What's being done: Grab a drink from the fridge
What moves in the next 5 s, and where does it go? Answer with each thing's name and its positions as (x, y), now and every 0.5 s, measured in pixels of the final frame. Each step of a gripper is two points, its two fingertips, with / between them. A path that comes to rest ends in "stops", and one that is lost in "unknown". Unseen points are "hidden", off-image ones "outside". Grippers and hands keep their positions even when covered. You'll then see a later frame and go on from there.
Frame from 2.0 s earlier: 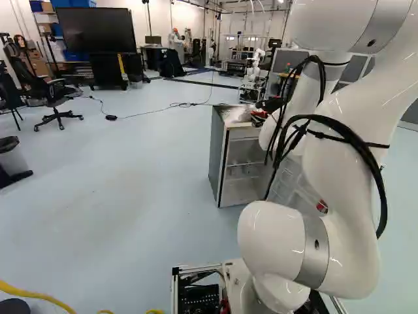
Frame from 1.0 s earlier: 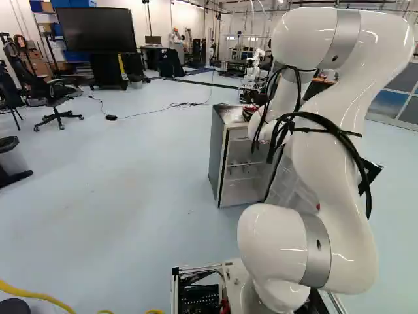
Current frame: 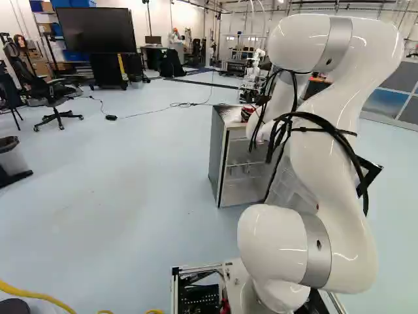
robot's right gripper: (242, 109)/(250, 109) (238, 110)/(256, 110) (241, 108)/(263, 108) (251, 105)/(274, 106) (263, 109)/(288, 111) (276, 116)/(303, 118) (290, 120)/(319, 124) (304, 121)/(335, 127) (316, 121)/(347, 130) (326, 122)/(358, 133) (331, 127)/(362, 141)

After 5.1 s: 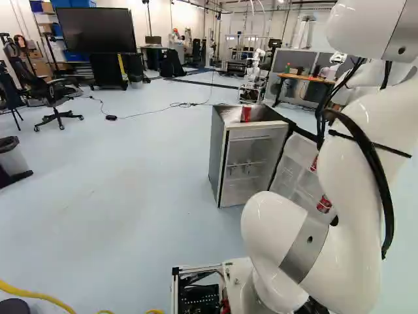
black mini fridge door: (317, 178) (317, 178) (317, 178) (317, 178) (317, 178) (317, 178) (317, 178) (314, 179) (311, 181) (309, 181) (304, 183)
robot's right gripper: (332, 128)/(363, 141) (338, 130)/(368, 144) (341, 135)/(370, 149) (339, 142)/(367, 156) (335, 149)/(362, 163) (333, 151)/(360, 166) (332, 154)/(359, 169) (331, 156)/(358, 171) (330, 157)/(358, 173) (329, 160)/(357, 176) (326, 162)/(355, 179)

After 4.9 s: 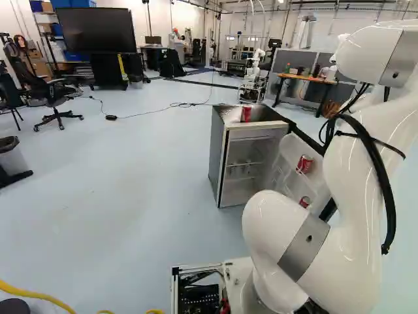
black mini fridge door: (305, 183) (298, 184) (292, 184) (286, 184) (281, 183) (275, 183) (270, 182) (265, 181) (260, 179) (256, 176) (255, 175)
robot's right gripper: (326, 161)/(355, 178) (322, 164)/(351, 181) (316, 167)/(346, 185) (309, 171)/(340, 189) (301, 171)/(331, 189) (291, 169)/(322, 185) (282, 167)/(312, 181) (272, 163)/(301, 174) (264, 155)/(292, 163) (263, 154)/(290, 162) (261, 153)/(287, 161)

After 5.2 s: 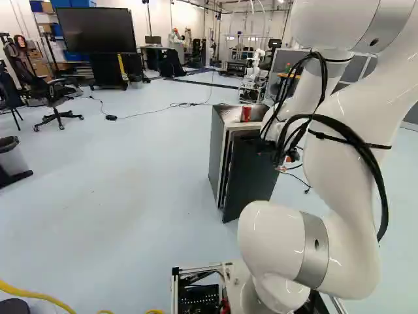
robot's right gripper: (259, 153)/(285, 160) (254, 153)/(278, 158) (249, 150)/(273, 154) (249, 147)/(272, 152) (248, 147)/(271, 151) (245, 146)/(268, 150) (243, 144)/(266, 148) (240, 143)/(263, 147) (239, 143)/(261, 146) (241, 146)/(264, 149) (243, 142)/(267, 146)

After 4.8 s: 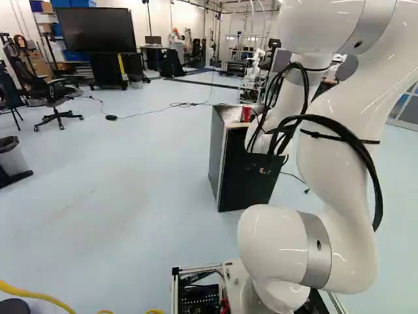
red soda can: (246, 114) (246, 114) (246, 114) (246, 114) (246, 114) (246, 114) (246, 114) (246, 113) (246, 111) (246, 106) (247, 103)
robot's right gripper: (243, 144)/(267, 148) (240, 137)/(264, 141) (234, 124)/(258, 126) (233, 116)/(256, 118) (237, 113)/(259, 116) (237, 113)/(258, 115) (235, 112)/(256, 114) (239, 112)/(251, 113) (241, 109)/(249, 110) (242, 103)/(250, 104) (243, 101)/(250, 101)

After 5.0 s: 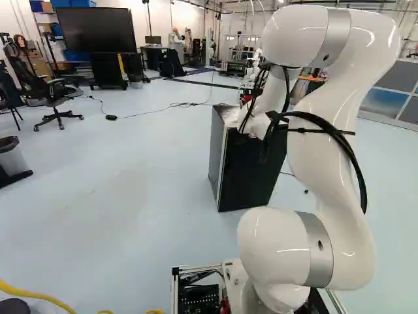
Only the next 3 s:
red soda can: (247, 103) (246, 102) (242, 105) (237, 113) (233, 122) (231, 131) (231, 135)
robot's right gripper: (243, 101)/(250, 101) (241, 101)/(248, 102) (237, 104)/(245, 105) (231, 111)/(240, 112) (227, 123)/(236, 123) (225, 133)/(235, 133) (224, 139)/(234, 139)

